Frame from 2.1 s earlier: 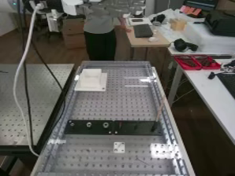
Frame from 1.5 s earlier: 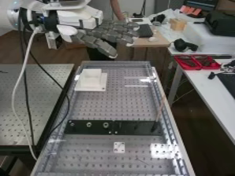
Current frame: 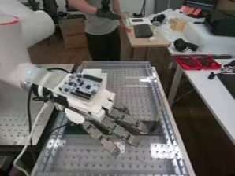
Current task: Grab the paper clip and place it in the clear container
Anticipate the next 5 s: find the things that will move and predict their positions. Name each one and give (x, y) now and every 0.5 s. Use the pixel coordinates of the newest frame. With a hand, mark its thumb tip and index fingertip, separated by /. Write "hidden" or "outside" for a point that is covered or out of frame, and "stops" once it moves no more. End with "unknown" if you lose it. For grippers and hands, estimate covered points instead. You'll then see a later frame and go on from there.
white and grey robot hand: (127, 111)/(146, 132) (133, 117)/(156, 140) (133, 123)/(158, 139) (128, 124)/(154, 141) (128, 128)/(154, 144) (132, 130)/(156, 144) (133, 130)/(157, 144) (133, 131)/(157, 146) (133, 134)/(156, 148) (133, 136)/(156, 151) (133, 136)/(155, 150)
human hand in black glove on the left: (116, 14)/(121, 18) (119, 18)/(124, 22) (118, 22)/(124, 25) (117, 25)/(122, 28) (117, 27)/(123, 30) (119, 29)/(125, 32) (118, 29)/(124, 33) (119, 31)/(125, 35) (119, 32)/(125, 36) stops
bare human hand on the right: (122, 30)/(130, 31) (124, 30)/(131, 31) (121, 28)/(126, 31) (113, 32)/(115, 37) outside outside outside outside outside outside outside

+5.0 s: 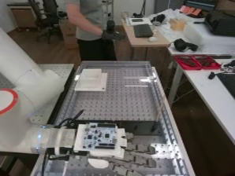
white and grey robot hand: (133, 136)/(155, 150) (133, 136)/(156, 150) (131, 120)/(157, 132) (125, 76)/(148, 79) (130, 57)/(151, 57) (140, 45)/(157, 44) (144, 50)/(160, 49) (147, 58)/(161, 59) (148, 65)/(161, 68) (147, 65)/(159, 70) (145, 54)/(159, 56)
human hand in black glove on the left: (119, 33)/(125, 37) (119, 33)/(125, 36) (118, 22)/(124, 24) (115, 9)/(121, 10) (118, 6)/(124, 7) (123, 6)/(128, 7) (124, 9)/(129, 10) (125, 12)/(130, 14) (125, 15)/(130, 17) (124, 13)/(130, 15) (123, 10)/(129, 12)
bare human hand on the right: outside outside (114, 35)/(114, 40) (114, 35)/(114, 39) outside outside outside outside (121, 30)/(122, 35) (122, 28)/(125, 32) (129, 27)/(134, 29)

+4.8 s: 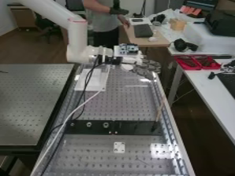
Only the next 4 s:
white and grey robot hand: (146, 62)/(160, 65) (142, 41)/(157, 44) (142, 35)/(157, 39) (143, 30)/(160, 32) (142, 27)/(161, 26) (140, 25)/(160, 24) stops
bare human hand on the right: (124, 26)/(129, 28) (135, 30)/(142, 30) outside outside outside outside outside outside outside

